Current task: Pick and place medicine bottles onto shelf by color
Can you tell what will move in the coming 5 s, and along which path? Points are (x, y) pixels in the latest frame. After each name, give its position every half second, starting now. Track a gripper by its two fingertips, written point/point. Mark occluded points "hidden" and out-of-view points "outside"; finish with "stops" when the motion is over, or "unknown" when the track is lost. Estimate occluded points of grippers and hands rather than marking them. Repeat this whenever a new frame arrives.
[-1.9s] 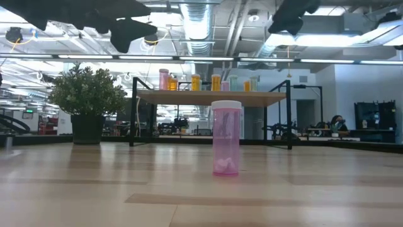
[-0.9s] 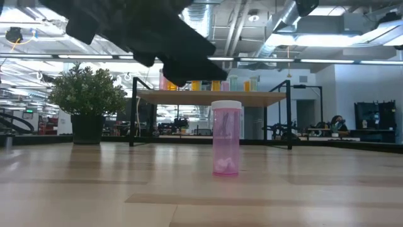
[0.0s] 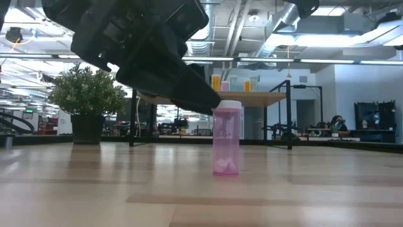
robot's left gripper: (233, 116)/(217, 105) (231, 113)/(219, 104) (230, 113)/(220, 106) (231, 111)/(221, 104) (233, 107)/(222, 100) (233, 107)/(222, 100) (227, 118)/(217, 111) (227, 117)/(217, 111) (232, 108)/(222, 100) stops

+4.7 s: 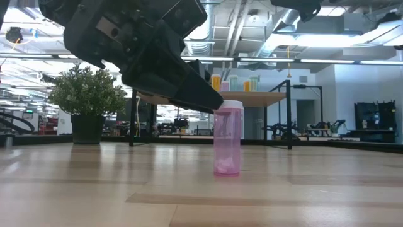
pink medicine bottle with white cap: (228, 138) (228, 138) (228, 138) (228, 138) (228, 138) (228, 135) (230, 122) (227, 82) (219, 66) (212, 81) (212, 81)
robot's left gripper: (230, 112)/(220, 105) (233, 108)/(223, 102) (210, 137)/(195, 135) (227, 121)/(208, 115) (245, 139)/(229, 136) (243, 136)/(234, 130) (242, 134)/(238, 130) (237, 67)/(237, 64) (214, 70)/(217, 69) (213, 80)/(215, 79) (213, 81)/(216, 80)

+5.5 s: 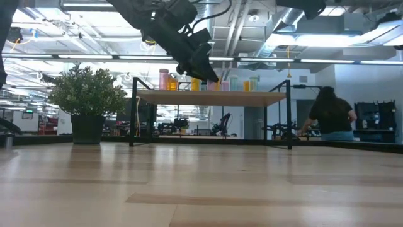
robot's left gripper: (212, 82)/(216, 81) (215, 70)/(219, 70) (202, 37)/(205, 35) outside (106, 4)/(105, 3) (97, 22)/(97, 21) (94, 47)/(93, 45) (96, 48)/(96, 48) (99, 51)/(99, 51) stops
robot's right gripper: outside/(278, 3) outside/(278, 3) outside/(279, 5) outside (309, 1)/(304, 8) (320, 39)/(317, 43) (315, 59)/(314, 59) (314, 60)/(313, 62) stops

